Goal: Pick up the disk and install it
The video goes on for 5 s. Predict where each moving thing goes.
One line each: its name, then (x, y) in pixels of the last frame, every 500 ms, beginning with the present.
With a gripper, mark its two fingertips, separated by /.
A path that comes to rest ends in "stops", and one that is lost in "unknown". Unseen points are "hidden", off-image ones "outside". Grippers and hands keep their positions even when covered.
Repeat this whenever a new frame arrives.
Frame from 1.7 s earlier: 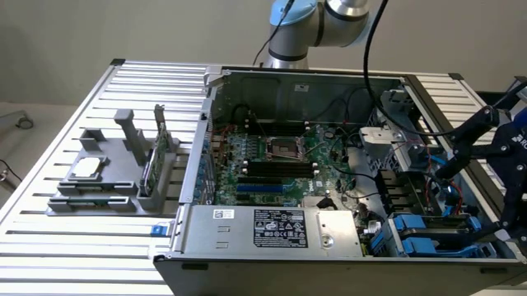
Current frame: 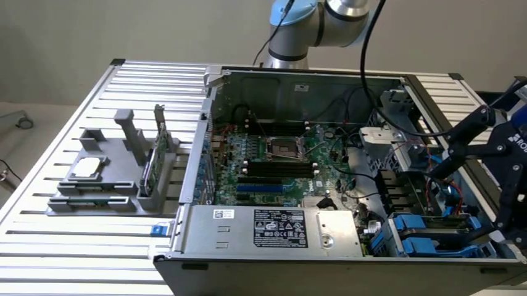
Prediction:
gripper: (468, 238)/(437, 179) (466, 238)/(436, 182) (462, 236)/(436, 187) (460, 233)/(437, 190) (464, 229)/(440, 185) (468, 227)/(443, 184) (467, 228)/(443, 185) (466, 229)/(441, 186) stops

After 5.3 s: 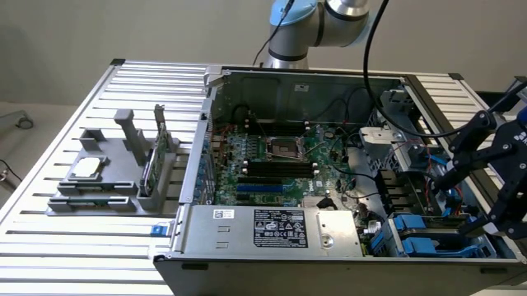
gripper: (465, 233)/(441, 190) (465, 233)/(442, 190) (465, 233)/(442, 193) (462, 229)/(444, 197) (462, 228)/(445, 199) (461, 227)/(446, 201) stops

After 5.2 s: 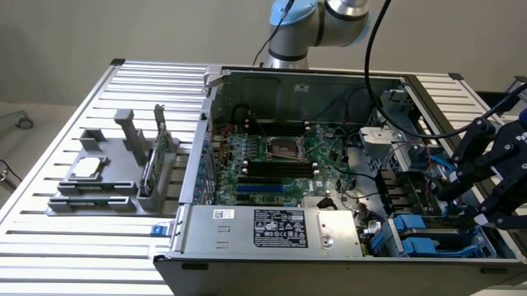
gripper: (458, 226)/(444, 200) (455, 223)/(445, 203) (454, 220)/(446, 206) (452, 217)/(447, 209) (451, 215)/(448, 211) (450, 215)/(448, 211) (444, 215)/(442, 211) (441, 215)/(439, 211) (438, 215)/(436, 210) stops

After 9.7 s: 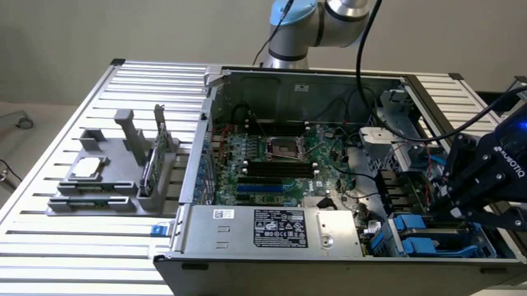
gripper: (438, 217)/(436, 213) (438, 217)/(436, 213) (437, 218)/(435, 214) (436, 219)/(434, 215) (436, 220)/(434, 216) (440, 221)/(435, 210) (450, 223)/(437, 197) (444, 227)/(427, 192) (427, 228)/(412, 192) (415, 220)/(408, 200) (412, 211)/(410, 208)

